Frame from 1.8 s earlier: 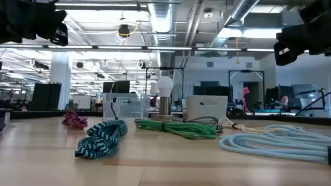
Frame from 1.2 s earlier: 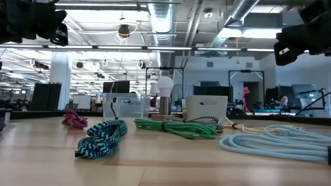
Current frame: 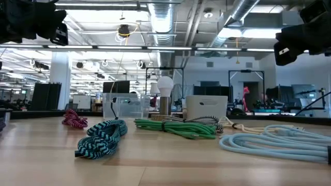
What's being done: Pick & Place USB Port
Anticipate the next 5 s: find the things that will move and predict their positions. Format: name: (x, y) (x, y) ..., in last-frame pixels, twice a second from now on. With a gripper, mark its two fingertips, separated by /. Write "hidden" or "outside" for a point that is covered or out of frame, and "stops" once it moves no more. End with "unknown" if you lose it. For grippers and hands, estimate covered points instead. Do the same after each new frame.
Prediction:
robot's left gripper: (64, 13)/(55, 8) (64, 11)/(55, 5) (64, 8)/(55, 3) (76, 18)/(70, 13) (76, 18)/(70, 13) (76, 18)/(70, 13) (76, 18)/(70, 13) (76, 18)/(70, 13) (76, 18)/(70, 13) (82, 29)/(78, 25) (85, 40)/(80, 37)
robot's right gripper: (282, 34)/(277, 37) (282, 33)/(277, 37) (278, 34)/(273, 37) (264, 42)/(262, 45) (254, 65)/(254, 66) (245, 78)/(245, 78) (227, 82)/(227, 82) (236, 94)/(235, 95) (230, 99)/(232, 105) (219, 112)/(225, 115) (226, 121)/(233, 122)

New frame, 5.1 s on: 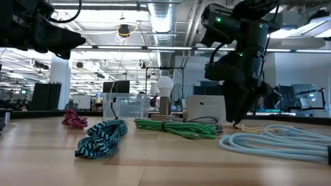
cream USB cable: (254, 128) (253, 126) (260, 126) (242, 97) (223, 62) (212, 66) (207, 82) (204, 105) hidden hidden hidden
robot's right gripper: (229, 122)/(235, 122) (234, 129)/(238, 129) (234, 129)/(234, 129) (218, 87)/(218, 87) (209, 53)/(209, 53) (200, 58)/(200, 58) (197, 74)/(197, 74) (196, 101)/(196, 101) (195, 101)/(195, 101) (187, 91)/(190, 92) (202, 70)/(203, 72)

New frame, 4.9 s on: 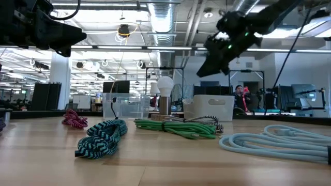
robot's right gripper: (197, 74)/(198, 76) (213, 62)/(213, 64) (211, 67)/(211, 70) (211, 64)/(212, 67) (204, 59)/(206, 62) (186, 86)/(190, 88) (186, 99)/(189, 99) (183, 97)/(185, 99) (187, 90)/(192, 99) (186, 94)/(195, 102) (182, 121)/(190, 125)

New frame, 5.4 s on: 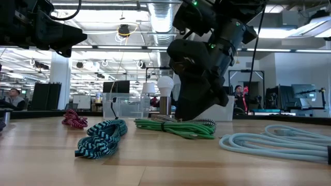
black and white braided cable: (186, 123) (183, 122) (178, 122) (174, 103) (172, 63) (181, 57) (186, 57) (177, 56) (169, 56) (161, 55) (160, 57)
robot's left gripper: (86, 37)/(82, 34) (86, 37)/(82, 34) (86, 38)/(82, 34) (86, 38)/(82, 34) (95, 37)/(93, 34) (108, 41)/(106, 39) (142, 41)/(142, 39) (152, 38)/(152, 33) (152, 37)/(153, 32) (152, 35)/(152, 34) (152, 37)/(152, 36)
robot's right gripper: (177, 117)/(183, 122) (172, 124)/(179, 129) (168, 127)/(168, 128) (174, 110)/(174, 110) (170, 58)/(170, 58) (181, 57)/(181, 57) (182, 54)/(182, 54) (173, 55)/(173, 55) (156, 54)/(156, 54) stops

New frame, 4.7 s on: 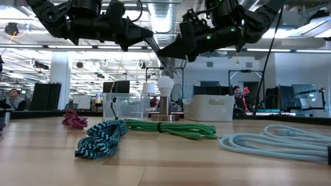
black and white braided cable: (161, 55) (159, 57) (145, 71) (130, 75) (123, 89) (124, 105) (126, 112) stops
robot's left gripper: (152, 36)/(152, 35) (151, 40)/(151, 39) (140, 57)/(140, 56) (126, 50)/(127, 49) (122, 76)/(122, 75) (124, 83)/(127, 81) (130, 73)/(133, 70) (132, 34)/(132, 30) (134, 19)/(132, 15) (130, 22)/(127, 18) (97, 24)/(95, 23)
robot's right gripper: (158, 53)/(158, 53) (161, 53)/(162, 54) (186, 44)/(186, 46) (204, 45)/(205, 46) (205, 46)/(205, 47) (205, 46)/(205, 47) (205, 47)/(206, 48) (207, 50)/(207, 51) (242, 76)/(242, 77) (243, 73)/(243, 74) (254, 74)/(254, 74)

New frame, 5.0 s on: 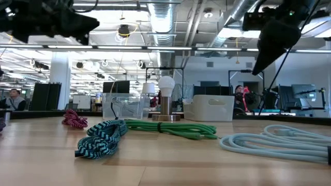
robot's left gripper: (97, 24)/(95, 23) (95, 33)/(93, 32) stops
robot's right gripper: (254, 74)/(254, 74) (268, 72)/(269, 73) (295, 65)/(295, 69) (302, 100)/(306, 105) (309, 116)/(314, 118) (312, 131)/(318, 133) (308, 115)/(309, 120) (288, 116)/(294, 121) (287, 123)/(293, 128) (285, 126)/(291, 130) (305, 162)/(306, 162)

